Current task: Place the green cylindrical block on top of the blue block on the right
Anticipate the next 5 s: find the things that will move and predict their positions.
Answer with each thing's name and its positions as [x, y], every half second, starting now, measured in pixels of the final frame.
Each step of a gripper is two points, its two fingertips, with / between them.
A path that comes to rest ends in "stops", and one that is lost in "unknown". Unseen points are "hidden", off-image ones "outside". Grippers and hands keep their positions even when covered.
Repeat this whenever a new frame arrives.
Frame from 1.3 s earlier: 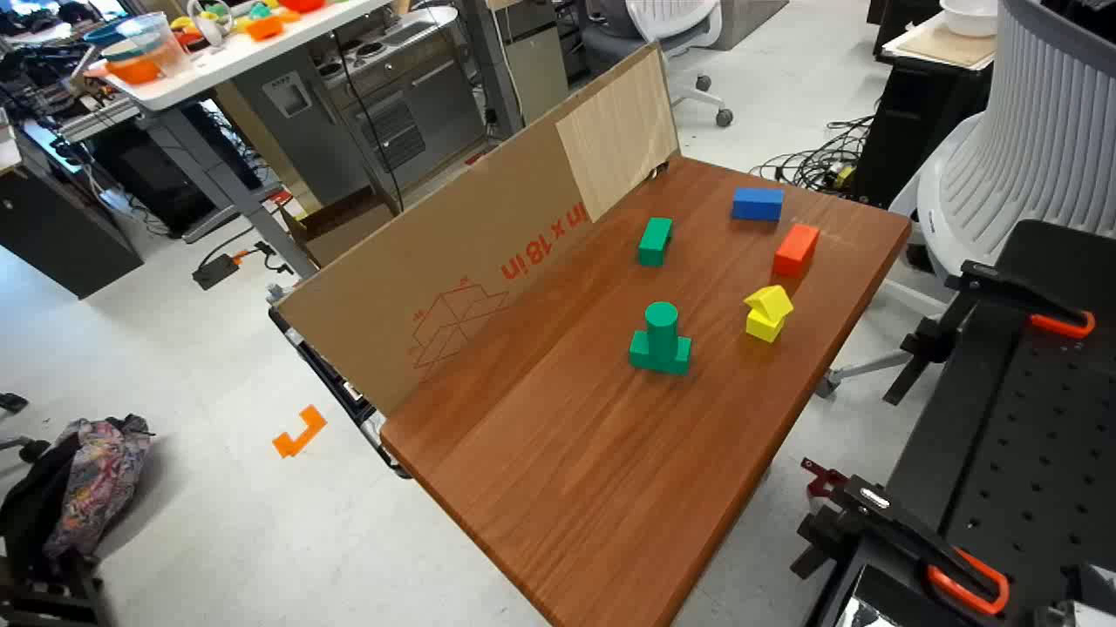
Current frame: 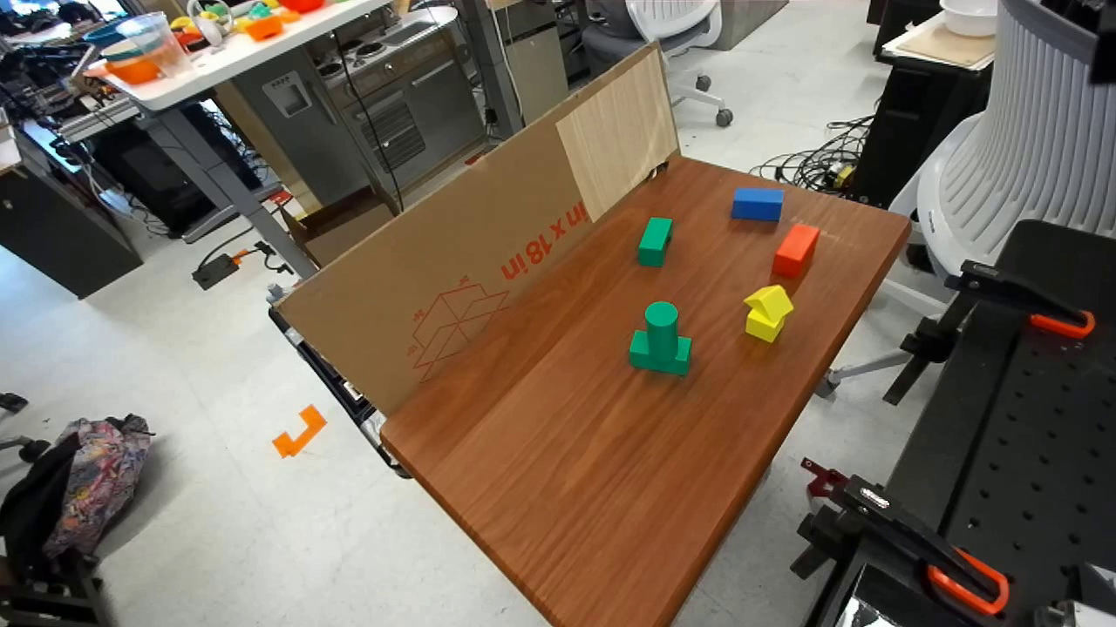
green cylindrical block: [661, 331] [661, 331] [661, 331] [661, 331] [661, 331] [661, 331] [658, 330] [658, 298] [695, 189] [740, 171] [743, 177]
gripper: outside [935, 191]/[876, 269] [830, 264]/[772, 333] [760, 284]/[703, 347] [723, 291]/[666, 354] [699, 288]/[642, 350] [672, 314]/[639, 351] [662, 287]/[641, 307] [704, 169]/[680, 186] [751, 162]/[725, 174] [759, 169]/[733, 178]

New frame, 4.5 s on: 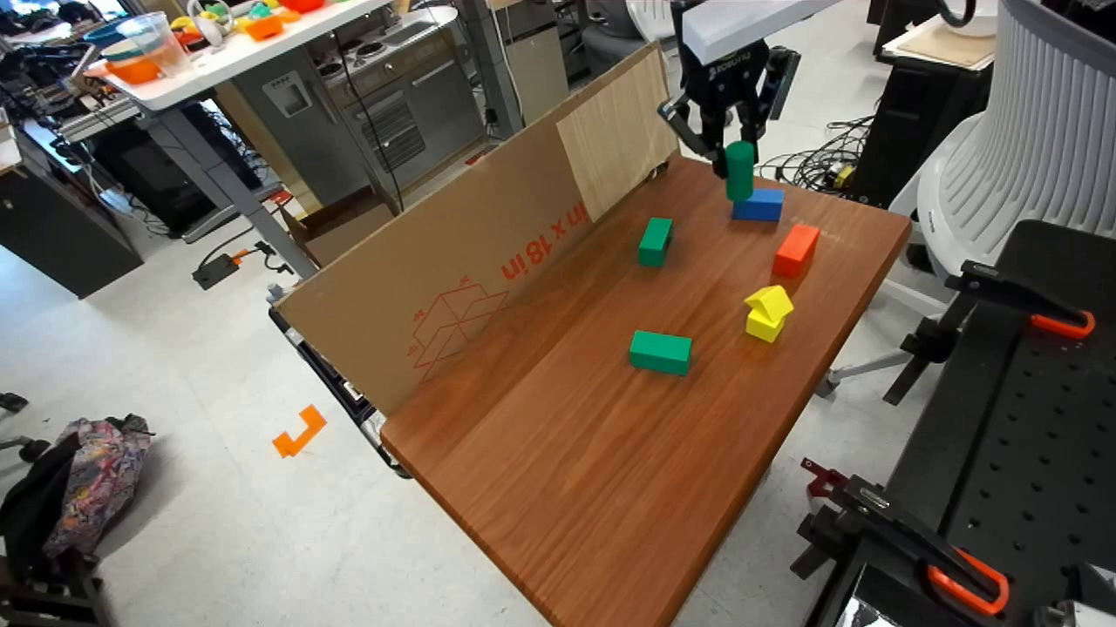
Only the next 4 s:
green cylindrical block: [739, 171] [743, 177] [746, 177] [754, 172] [762, 169] stops
gripper: [750, 161]/[724, 173] [759, 168]/[733, 178] [756, 172]/[731, 181] [766, 163]/[741, 171] [774, 161]/[749, 169] [793, 164]/[735, 185] [792, 142]/[720, 168] [823, 114]/[739, 156] [812, 175]/[730, 231]

